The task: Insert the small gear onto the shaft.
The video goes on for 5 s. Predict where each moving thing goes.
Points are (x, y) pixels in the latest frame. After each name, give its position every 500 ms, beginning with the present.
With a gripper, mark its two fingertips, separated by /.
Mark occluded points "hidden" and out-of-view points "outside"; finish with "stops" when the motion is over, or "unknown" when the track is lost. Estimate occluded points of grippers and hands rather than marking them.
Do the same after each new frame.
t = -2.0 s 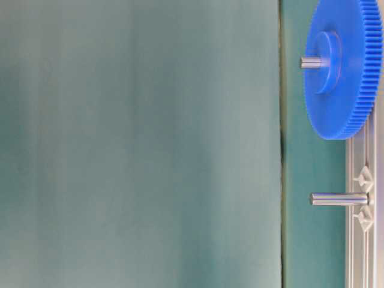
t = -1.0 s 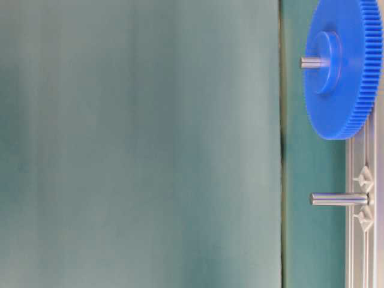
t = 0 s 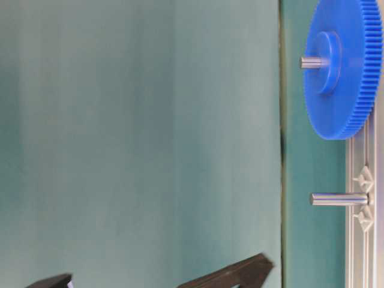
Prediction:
black robot gripper: (272, 264)/(266, 258) (311, 250)/(306, 243) (350, 235)/(345, 228) outside outside outside outside outside outside outside outside

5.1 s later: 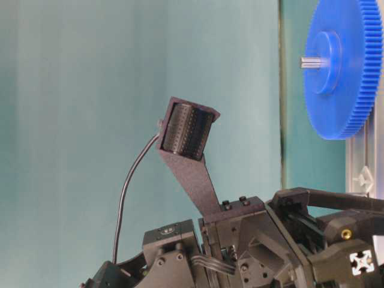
small blue gear: hidden hidden hidden hidden hidden hidden hidden hidden (356, 234) (309, 219) (278, 214)
black robot gripper: outside outside outside outside outside outside outside outside (358, 250)/(342, 227) (302, 228)/(293, 211) (270, 220)/(265, 205)

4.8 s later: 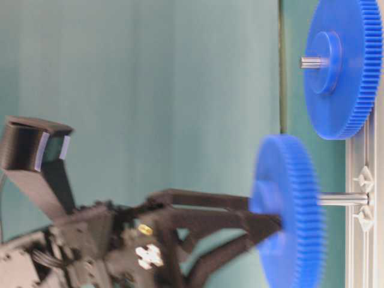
small blue gear: (289, 216) (268, 212) (259, 209) (268, 216) (277, 216) (286, 211) (300, 203) (307, 197) (304, 202) (304, 206) (309, 203)
black robot gripper: (280, 223)/(274, 207) (260, 217)/(256, 203) (251, 212)/(248, 201) (262, 218)/(258, 207) (272, 218)/(268, 208) (282, 213)/(277, 205) (296, 203)/(292, 198) (304, 195)/(300, 192) (301, 203)/(296, 199) (301, 205)/(296, 202) (308, 203)/(301, 198)

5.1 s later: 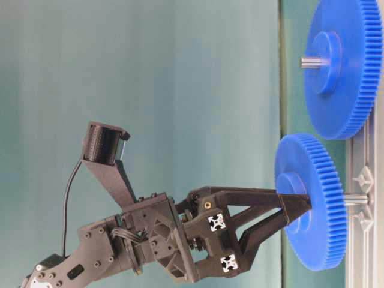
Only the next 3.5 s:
small blue gear: (311, 202) (326, 201) (331, 200) (336, 200) (346, 200) (353, 200) stops
black robot gripper: (310, 202)/(303, 197) (325, 200)/(318, 195) (329, 200)/(324, 194) (325, 199)/(320, 195) (320, 199)/(316, 196) (316, 198)/(313, 196) (310, 196)/(307, 194) (299, 191)/(296, 190)

